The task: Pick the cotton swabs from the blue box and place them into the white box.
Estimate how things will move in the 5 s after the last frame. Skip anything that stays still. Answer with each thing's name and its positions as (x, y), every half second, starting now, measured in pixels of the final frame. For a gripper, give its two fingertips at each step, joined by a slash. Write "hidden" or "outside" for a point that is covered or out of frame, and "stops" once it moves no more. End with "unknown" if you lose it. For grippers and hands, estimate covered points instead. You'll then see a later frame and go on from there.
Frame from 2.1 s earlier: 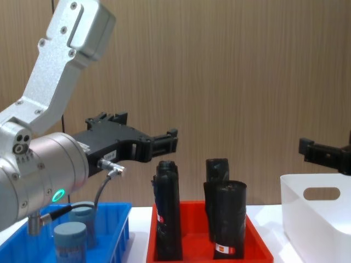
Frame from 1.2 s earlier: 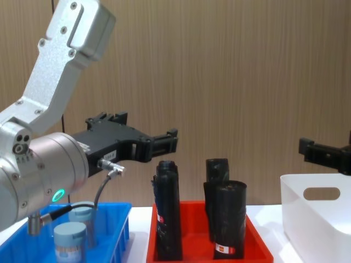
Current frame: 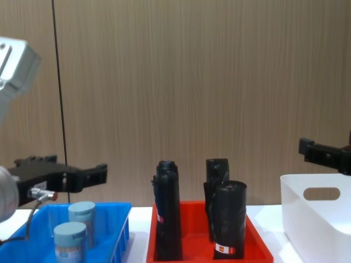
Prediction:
cotton swab jar with blue lid: (70, 247) (70, 247) (70, 247) (70, 247) (70, 247) (70, 247) (70, 247) (70, 247) (72, 239) (78, 209) (96, 179)
left gripper: (103, 172)/(53, 162) (84, 196)/(34, 190) (83, 216)/(35, 212) (90, 225)/(44, 220) (90, 229)/(47, 224) (91, 234)/(50, 227) (94, 239)/(56, 231) (92, 242)/(62, 236) (90, 234)/(64, 229) (95, 203)/(69, 197) (112, 173)/(84, 166)

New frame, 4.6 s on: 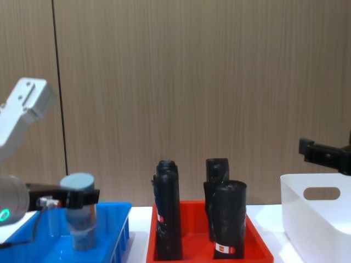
cotton swab jar with blue lid: (80, 202) (100, 173) (123, 155) (148, 152) (162, 153) (161, 158) (160, 163) (159, 167) stops
left gripper: (96, 196)/(70, 190) (116, 168)/(87, 160) (137, 149)/(108, 140) (160, 146)/(132, 135) (172, 147)/(146, 134) (170, 152)/(145, 138) (168, 157)/(143, 142) (167, 161)/(143, 146) stops
right gripper: (303, 146)/(350, 138) (303, 146)/(350, 138) (303, 146)/(350, 138) (303, 146)/(350, 138) (302, 146)/(350, 137) (299, 145)/(347, 135) (296, 145)/(343, 134) (290, 145)/(335, 132) (265, 155)/(304, 137) (231, 169)/(264, 148) (197, 183)/(229, 160)

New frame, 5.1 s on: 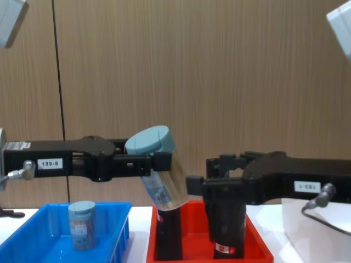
cotton swab jar with blue lid: (159, 167) (159, 167) (159, 167) (159, 167) (157, 171) (153, 181) (158, 182) (194, 171) (262, 153) (323, 146) (350, 175)
right gripper: (191, 185)/(224, 162) (170, 192)/(204, 166) (152, 197)/(190, 167) (139, 199)/(182, 165) (132, 200)/(173, 167) (132, 197)/(166, 170) (139, 192)/(169, 169) (176, 180)/(205, 160) (245, 161)/(273, 144) (307, 151)/(331, 138) (339, 163)/(350, 151)

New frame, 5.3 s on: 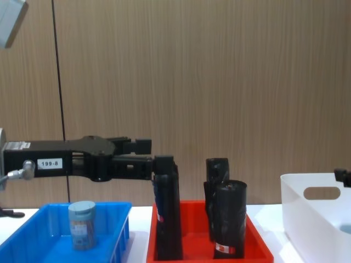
left gripper: (168, 165)/(147, 147) (171, 166)/(148, 148) (180, 167)/(150, 148) (184, 165)/(148, 146) (185, 160)/(144, 140) (182, 153)/(137, 133) (178, 146)/(130, 126) (174, 139)/(124, 120) stops
right gripper: (338, 175)/(350, 164) (331, 178)/(350, 167) (314, 168)/(350, 156) (305, 155)/(350, 144) (303, 147)/(350, 138) (303, 146)/(350, 138) (303, 146)/(350, 138) (303, 146)/(350, 138) (298, 151)/(346, 141) (279, 167)/(324, 155) (253, 189)/(295, 174)

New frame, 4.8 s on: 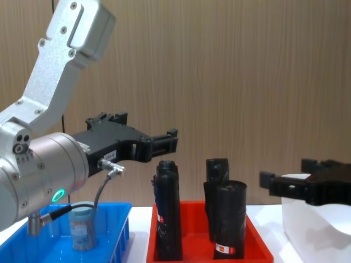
black garbage bag roll: (228, 220) (228, 220) (228, 220) (228, 219) (227, 219) (227, 214) (240, 190) (253, 167) (275, 135) (308, 108) (327, 120)
right gripper: (264, 180)/(305, 166) (241, 199)/(282, 184) (231, 216)/(268, 201) (223, 220)/(258, 205) (218, 219)/(245, 207) (218, 211)/(241, 202) (235, 183)/(257, 177) (252, 154)/(272, 151) (274, 120)/(293, 120) (302, 94)/(322, 95) (321, 105)/(342, 103)

